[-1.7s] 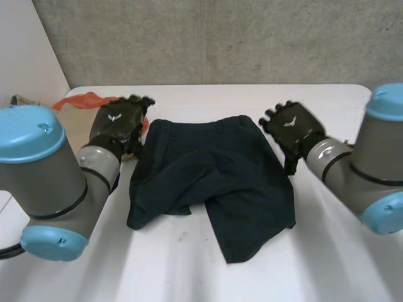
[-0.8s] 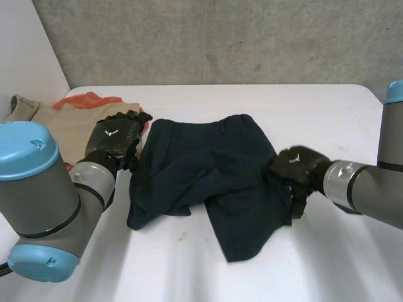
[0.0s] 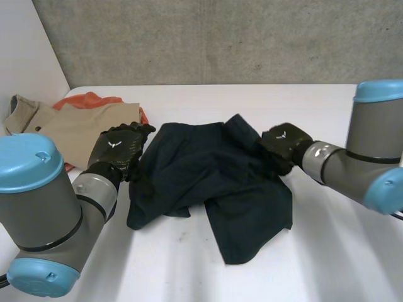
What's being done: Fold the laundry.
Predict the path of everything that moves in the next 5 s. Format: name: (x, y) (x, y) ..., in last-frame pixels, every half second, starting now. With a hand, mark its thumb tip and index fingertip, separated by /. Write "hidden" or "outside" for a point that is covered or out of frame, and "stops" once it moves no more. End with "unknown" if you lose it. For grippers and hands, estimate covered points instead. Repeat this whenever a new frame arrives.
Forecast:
dark navy shorts: (216, 179) (223, 194) (230, 210) (229, 189) (225, 159) (223, 126) (226, 107) (220, 187) (218, 200) (215, 201) (216, 195)
left robot hand: (147, 193)/(154, 129) (138, 198)/(147, 143) (130, 203)/(141, 156) (136, 161)/(147, 117) (145, 106)/(157, 64) (156, 71)/(169, 28) (167, 136)/(184, 88) (159, 249)/(180, 210) (169, 169)/(186, 134) (163, 162)/(174, 126) (155, 227)/(171, 177)
right robot hand: (279, 172)/(258, 143) (282, 174)/(250, 137) (286, 176)/(242, 130) (280, 137)/(244, 93) (272, 89)/(249, 48) (271, 53)/(256, 14) (292, 98)/(271, 59) (301, 242)/(272, 209) (315, 247)/(283, 212) (317, 242)/(285, 205) (309, 220)/(286, 187)

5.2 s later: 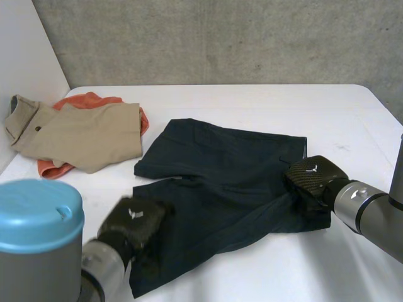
dark navy shorts: (217, 192) (230, 176) (234, 162) (236, 152) (243, 152) (262, 156) (280, 159) (288, 161) (279, 161) (260, 161) (239, 162)
left robot hand: (153, 267)/(173, 209) (175, 211)/(190, 169) (177, 157)/(190, 108) (180, 140)/(193, 86) (184, 161)/(198, 104) (187, 157)/(201, 98) (190, 154)/(205, 93) (190, 152)/(205, 90) (187, 153)/(202, 90) (181, 148)/(195, 85) (193, 147)/(207, 88)
right robot hand: (305, 208)/(286, 177) (302, 187)/(284, 159) (298, 151)/(284, 110) (298, 148)/(287, 107) (310, 179)/(300, 148) (333, 186)/(322, 148) (355, 193)/(343, 148) (358, 186)/(344, 142) (329, 159)/(314, 127) (274, 152)/(256, 125) (240, 163)/(223, 126)

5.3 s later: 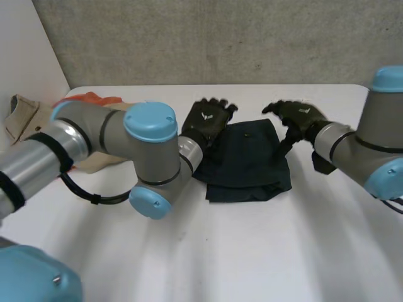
dark navy shorts: (241, 162) (241, 165) (241, 165) (240, 163) (284, 139) (351, 123) (376, 126) stops
khaki shorts: (77, 133) (77, 133) (77, 133) (77, 133) (77, 133) (77, 133) (77, 133) (77, 133) (86, 131) (98, 128) (145, 142)
orange towel: (87, 130) (87, 130) (87, 130) (87, 130) (87, 130) (87, 130) (87, 130) (87, 130) (89, 132) (91, 136) (93, 137)
left robot hand: (219, 159)/(236, 108) (213, 169)/(225, 132) (222, 167)/(266, 100) (220, 179)/(264, 110) (221, 172)/(264, 102) (224, 167)/(267, 97) (228, 169)/(270, 97) (189, 135)/(219, 61) (151, 121)/(171, 67) (116, 116)/(127, 87) (141, 127)/(154, 91)
right robot hand: (275, 159)/(263, 112) (290, 173)/(273, 128) (281, 192)/(275, 142) (269, 187)/(262, 146) (314, 148)/(306, 118) outside outside (387, 72)/(380, 8) (340, 126)/(326, 64) (281, 194)/(259, 136) (282, 201)/(260, 144)

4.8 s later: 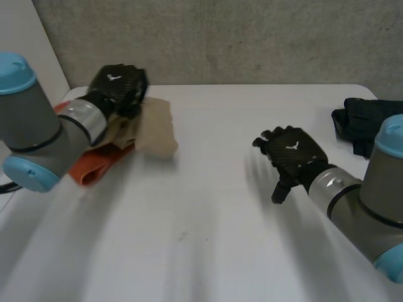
khaki shorts: (118, 126) (184, 167) (233, 196) (216, 178) (198, 130) (225, 172) (233, 186) (229, 182) (227, 175) (226, 177) (226, 182)
left robot hand: (133, 113)/(144, 85) (153, 147)/(168, 101) (164, 167)/(181, 111) (143, 132)/(151, 95) (223, 79)/(239, 34) (253, 124)/(282, 49) (191, 233)/(208, 188) (193, 240)/(211, 187) (214, 213)/(224, 176) (207, 169)/(213, 127) (193, 122)/(197, 67)
right robot hand: (276, 201)/(254, 143) (292, 201)/(268, 145) (304, 202)/(279, 147) (301, 208)/(275, 155) (313, 184)/(290, 128) (344, 156)/(326, 98) (340, 219)/(298, 167) (321, 219)/(292, 184) (317, 206)/(295, 175) (308, 168)/(291, 129) (296, 125)/(285, 75)

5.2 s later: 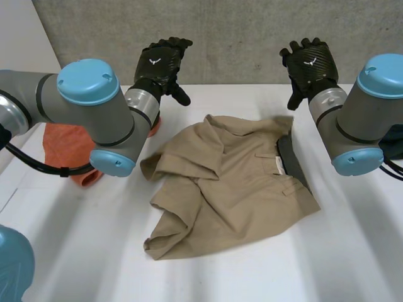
khaki shorts: (225, 184) (221, 176) (211, 160) (207, 167) (204, 172) (203, 172) (203, 167) (205, 158) (214, 168) (231, 193) (236, 205)
left robot hand: (187, 103)/(191, 43) (179, 132)/(189, 76) (145, 102)/(147, 72) (150, 184)/(159, 147) (152, 254)/(167, 209) (147, 266)/(160, 219) (146, 232)/(157, 198) (144, 193)/(156, 158) (143, 215)/(157, 180) (149, 246)/(169, 204) (178, 211)/(199, 165)
right robot hand: (292, 108)/(282, 53) (300, 160)/(283, 105) (295, 216)/(273, 164) (297, 213)/(269, 164) (298, 208)/(266, 166) (295, 199)/(270, 172) (296, 204)/(272, 172) (297, 209)/(271, 169) (310, 210)/(283, 174) (337, 228)/(306, 197) (339, 243)/(303, 210)

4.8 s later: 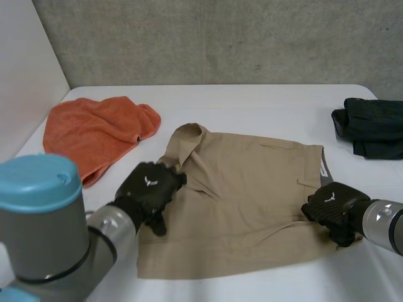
khaki shorts: (236, 205) (236, 205) (235, 204) (234, 201) (237, 198) (242, 188) (248, 179) (248, 168) (247, 164) stops
left robot hand: (162, 233)/(184, 181) (203, 178)/(220, 141) (167, 154)/(179, 117) (163, 213)/(181, 167) (163, 262)/(184, 216) (172, 215)/(189, 176) (180, 168)/(194, 135) (185, 140)/(199, 101) (179, 157)/(195, 104) (176, 175)/(193, 118) (160, 168)/(175, 105)
right robot hand: (340, 242)/(304, 210) (337, 244)/(302, 211) (336, 244)/(302, 211) (332, 231)/(303, 197) (331, 221)/(304, 188) (329, 199)/(305, 168) (327, 177)/(306, 148) (318, 153)/(302, 116) (328, 186)/(314, 141) (338, 188)/(327, 162) (277, 153)/(254, 127)

